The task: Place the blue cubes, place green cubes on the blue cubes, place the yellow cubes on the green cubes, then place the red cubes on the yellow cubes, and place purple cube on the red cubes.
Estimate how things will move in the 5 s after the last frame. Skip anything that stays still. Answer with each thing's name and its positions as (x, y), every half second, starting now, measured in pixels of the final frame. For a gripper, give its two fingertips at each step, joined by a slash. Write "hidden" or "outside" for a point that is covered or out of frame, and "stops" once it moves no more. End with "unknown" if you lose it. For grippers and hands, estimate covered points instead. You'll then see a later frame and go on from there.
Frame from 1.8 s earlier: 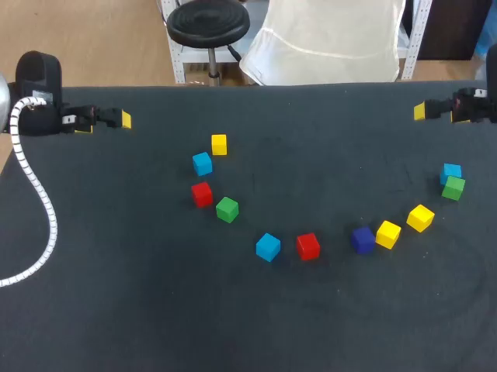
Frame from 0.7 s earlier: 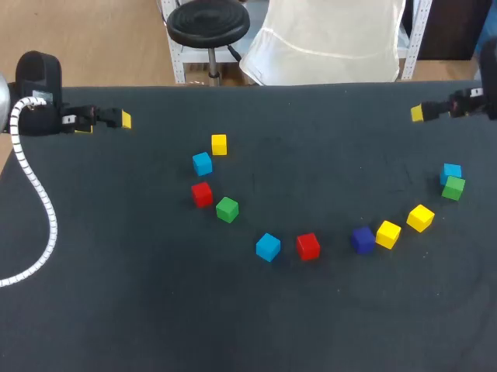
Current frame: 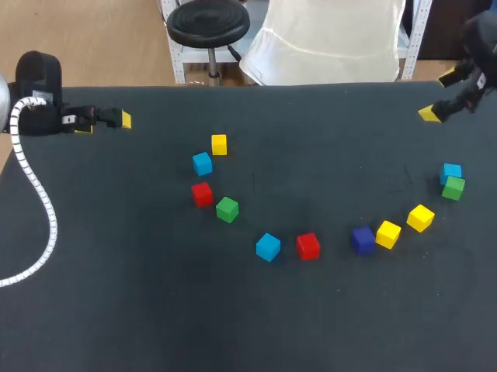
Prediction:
robot's left gripper: (91, 127)/(127, 123) (91, 127)/(127, 123) (91, 127)/(127, 123) (91, 127)/(127, 123) (91, 125)/(127, 122) (100, 117)/(127, 135) (105, 113)/(112, 147) (166, 146)/(148, 186) (224, 203)/(188, 242) (231, 202)/(189, 234) (250, 224)/(211, 257)
robot's right gripper: (424, 115)/(442, 84) (434, 119)/(435, 83) (446, 118)/(431, 79) (460, 121)/(439, 90) stops

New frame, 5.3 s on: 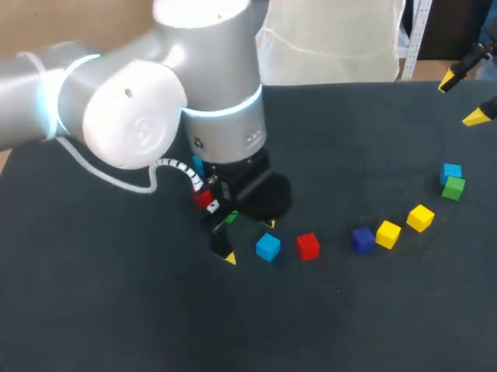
blue cube: (268, 247) (268, 247) (268, 247) (268, 247) (268, 247) (272, 239) (278, 224) (280, 209) (282, 194) (281, 187) (280, 187)
robot's left gripper: (269, 225)/(234, 259) (274, 231)/(243, 266) (278, 223)/(247, 256) (280, 223)/(254, 248) (275, 234)/(256, 253) (271, 239)/(261, 249) (275, 213)/(271, 225) (279, 183)/(278, 194) (278, 181)/(279, 191) (274, 181)/(275, 191) (273, 179)/(273, 189)

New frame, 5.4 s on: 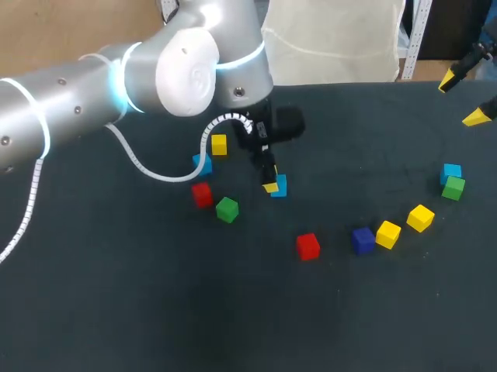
robot's left gripper: (274, 179)/(274, 189) (273, 178)/(273, 188) (275, 179)/(274, 188) (275, 169)/(274, 191) (247, 156)/(247, 183) (225, 159)/(217, 186) (225, 155)/(219, 180) (221, 149)/(234, 172) (195, 141)/(216, 168) (183, 140)/(201, 167) (185, 139)/(199, 165)

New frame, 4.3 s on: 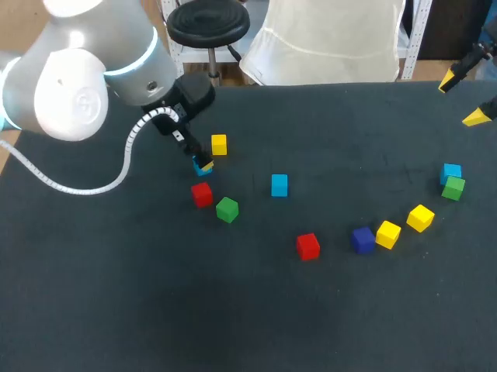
blue cube: (203, 164) (203, 164) (203, 164) (213, 166) (223, 169) (233, 172) (243, 178) (252, 184) (255, 184) stops
robot's left gripper: (186, 138)/(207, 166) (183, 137)/(199, 164) (188, 144)/(200, 171) (194, 149)/(201, 168) (207, 155)/(209, 164) (232, 168)/(232, 179) (248, 177)/(247, 187) (250, 178)/(249, 188) (253, 178)/(252, 189) stops

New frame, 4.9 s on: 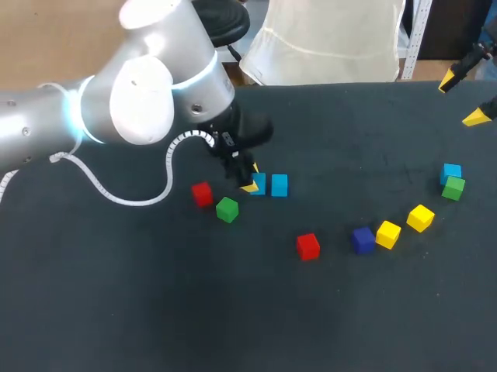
robot's left gripper: (255, 178)/(254, 188) (254, 178)/(253, 188) (254, 177)/(253, 190) (255, 172)/(253, 197) (253, 177)/(251, 196) (252, 176)/(250, 198) (241, 153)/(245, 182) (213, 145)/(209, 174) (199, 150)/(195, 180) stops
robot's right gripper: (464, 122)/(442, 91) (464, 122)/(442, 91) (464, 122)/(442, 91) (464, 122)/(442, 91) (464, 122)/(442, 91) (464, 122)/(442, 91) (464, 122)/(442, 91) (464, 122)/(442, 91) (464, 122)/(442, 91) (488, 122)/(468, 91) (490, 159)/(477, 125)

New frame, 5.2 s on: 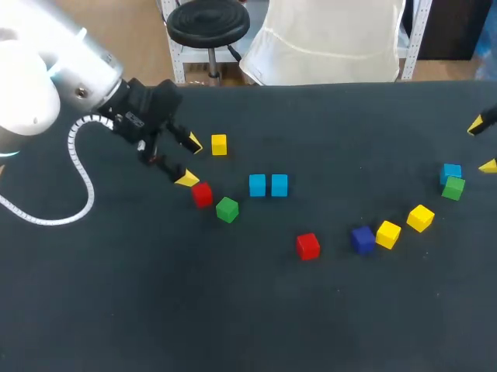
blue cube: (450, 174) (450, 174) (450, 174) (451, 174) (451, 174) (451, 174) (451, 174) (452, 172) (449, 167) (436, 155) (423, 142)
green cube: (454, 188) (454, 188) (453, 188) (448, 187) (442, 186) (438, 186) stops
robot's right gripper: (481, 169)/(471, 135) (477, 181)/(470, 146) (470, 183)/(463, 148) (461, 185)/(453, 151) (451, 183)/(448, 151) (453, 188)/(452, 155) (455, 185)/(455, 158) (454, 178)/(454, 167) (456, 167)/(455, 155) (431, 135)/(429, 123) (419, 139)/(416, 126)

